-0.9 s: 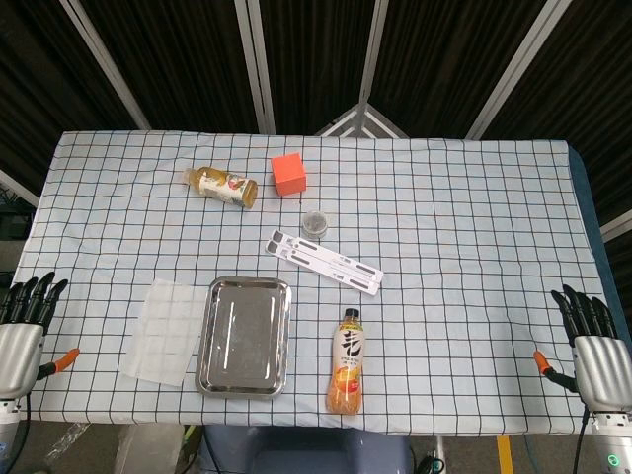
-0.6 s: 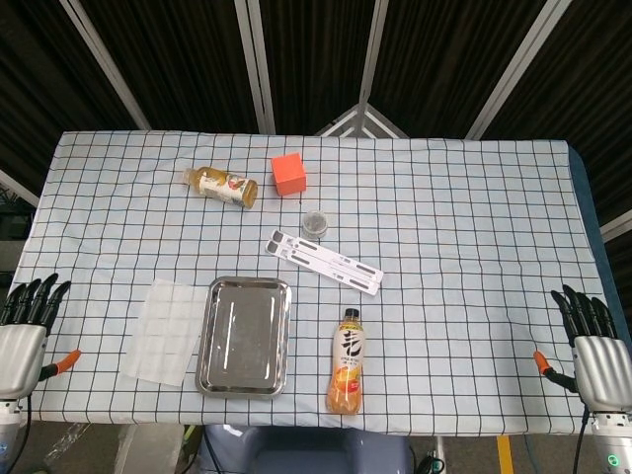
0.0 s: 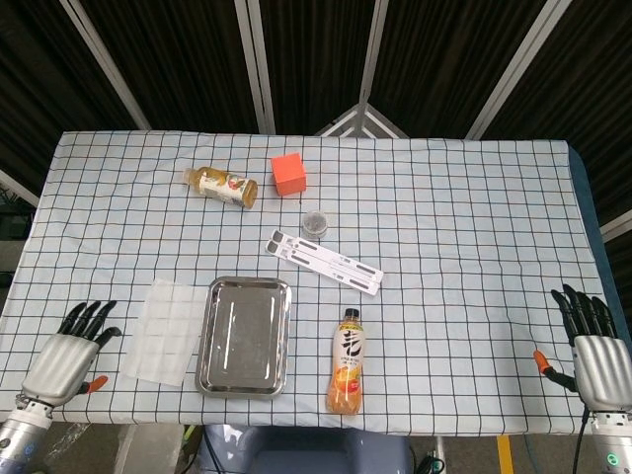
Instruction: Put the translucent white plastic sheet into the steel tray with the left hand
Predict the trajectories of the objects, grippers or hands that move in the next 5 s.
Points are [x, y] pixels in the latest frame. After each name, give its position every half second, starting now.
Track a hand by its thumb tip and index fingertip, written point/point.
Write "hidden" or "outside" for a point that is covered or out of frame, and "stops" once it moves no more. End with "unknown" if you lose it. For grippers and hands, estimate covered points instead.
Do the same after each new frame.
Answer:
translucent white plastic sheet: [167, 331] [167, 331] [167, 331] [167, 330] [169, 329] [170, 328] [170, 328] [170, 328] [171, 326] [172, 317] [188, 304]
left robot hand: [107, 378]/[121, 334] [104, 390]/[132, 345] [116, 370]/[144, 332] [124, 373]/[155, 338] [131, 366]/[166, 334] [136, 368]/[170, 341] [130, 368]/[161, 343] [135, 364]/[164, 338] [145, 359]/[172, 337] [149, 353]/[171, 336] [170, 326]/[186, 308]

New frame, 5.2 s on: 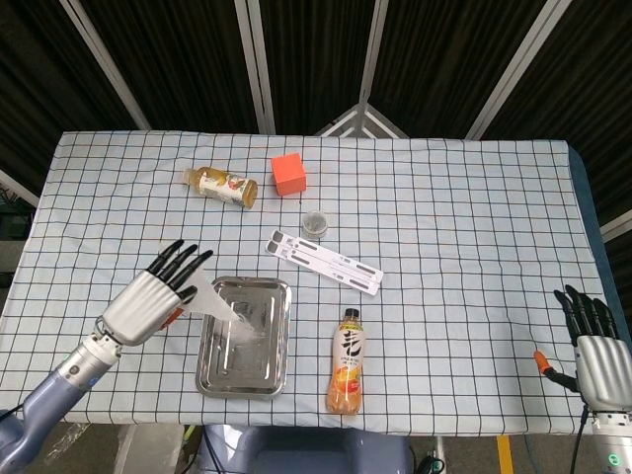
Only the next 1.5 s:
translucent white plastic sheet: [199, 297] [255, 331] [247, 334] [246, 336]
left robot hand: [184, 309]/[196, 289] [233, 367]/[254, 352] [221, 372]/[242, 356] [213, 373]/[248, 342]

